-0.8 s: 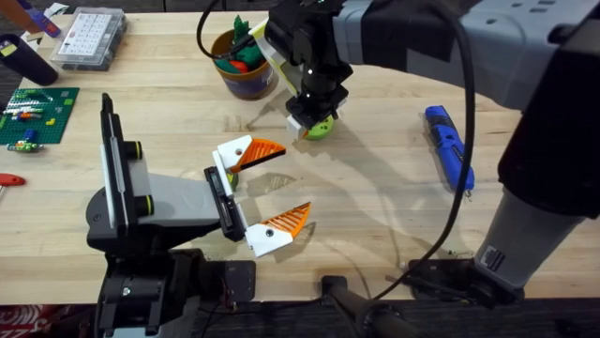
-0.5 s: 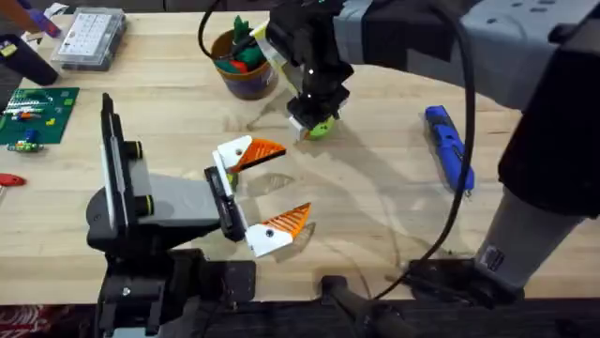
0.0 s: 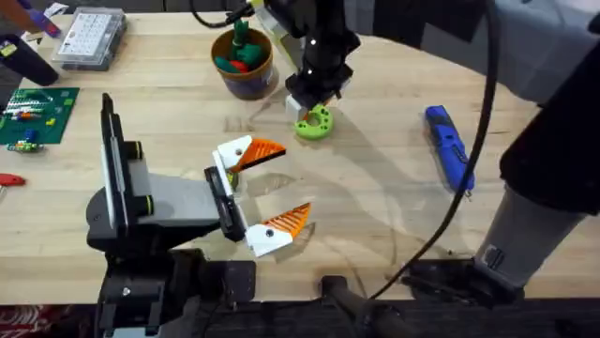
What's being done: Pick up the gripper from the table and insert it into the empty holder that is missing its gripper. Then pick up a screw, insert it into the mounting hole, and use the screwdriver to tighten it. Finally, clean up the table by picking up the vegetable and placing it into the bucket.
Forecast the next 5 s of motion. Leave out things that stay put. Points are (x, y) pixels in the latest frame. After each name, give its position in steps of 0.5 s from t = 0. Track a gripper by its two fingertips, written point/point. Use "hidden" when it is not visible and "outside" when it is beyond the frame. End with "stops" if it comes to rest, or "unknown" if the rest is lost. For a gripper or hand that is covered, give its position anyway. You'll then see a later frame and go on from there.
robot's right gripper: (306, 115)/(321, 103) (318, 108)/(333, 98) (321, 108)/(337, 98) (314, 105)/(330, 96) (315, 110)/(331, 101) (318, 113)/(333, 105) (317, 116)/(332, 108) (317, 116)/(332, 108) (318, 115)/(330, 109) (320, 114)/(328, 110) (321, 111)/(328, 107)

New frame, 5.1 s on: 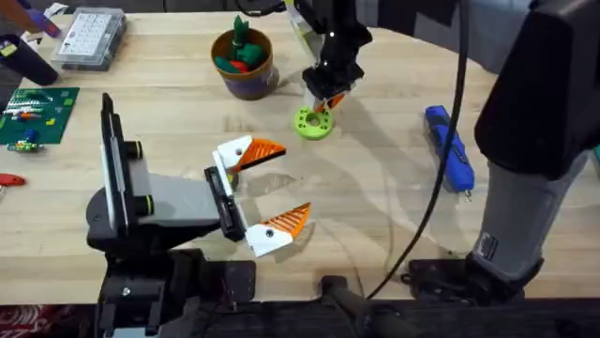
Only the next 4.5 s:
robot's right gripper: (321, 109)/(327, 106) (320, 113)/(326, 109) (319, 112)/(325, 109) (319, 112)/(325, 109) (319, 114)/(324, 111) (321, 112)/(322, 112) (321, 112)/(321, 112) (321, 112)/(321, 112) (330, 82)/(330, 82) (335, 60)/(335, 60)

